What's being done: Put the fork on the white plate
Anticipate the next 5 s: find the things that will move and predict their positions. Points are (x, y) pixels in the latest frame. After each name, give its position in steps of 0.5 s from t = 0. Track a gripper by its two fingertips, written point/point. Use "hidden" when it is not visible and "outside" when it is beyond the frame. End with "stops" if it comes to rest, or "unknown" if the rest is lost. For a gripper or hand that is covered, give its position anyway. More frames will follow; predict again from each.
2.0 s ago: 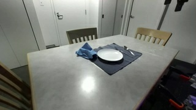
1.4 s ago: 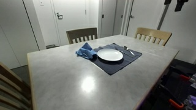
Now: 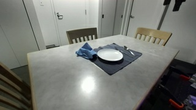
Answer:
gripper: (175, 11)/(167, 5) (160, 11)/(155, 10) (146, 18)/(142, 19) (141, 22)/(137, 23) (137, 23)/(134, 25) (129, 29)/(126, 31) (125, 36)/(121, 37) (123, 38)/(120, 39) (125, 41)/(122, 42) (125, 44)/(122, 46) (126, 47)/(123, 49)

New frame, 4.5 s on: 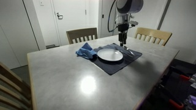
gripper: (125, 44)/(122, 47) (127, 47)/(123, 49) (126, 47)/(121, 49) (125, 48)/(120, 49) (126, 50)/(121, 51) (125, 51)/(121, 52) (124, 51)/(120, 52) (124, 51)/(120, 51) (123, 51)/(121, 52) (122, 51)/(122, 51) (122, 50)/(122, 50)

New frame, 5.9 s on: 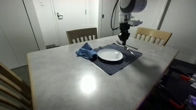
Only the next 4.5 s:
silver fork: (126, 45) (124, 47) (121, 50) (119, 52) (118, 53) (117, 54) (116, 55) (116, 54) (115, 53) (114, 53)
gripper: (124, 45)/(124, 45) (121, 46)/(121, 46) (121, 49)/(121, 49) (120, 53)/(120, 53) (119, 54)/(119, 54) (118, 54)/(118, 55) (117, 55)/(117, 55) (117, 55)/(117, 56) (116, 54)/(116, 54) (115, 53)/(115, 53)

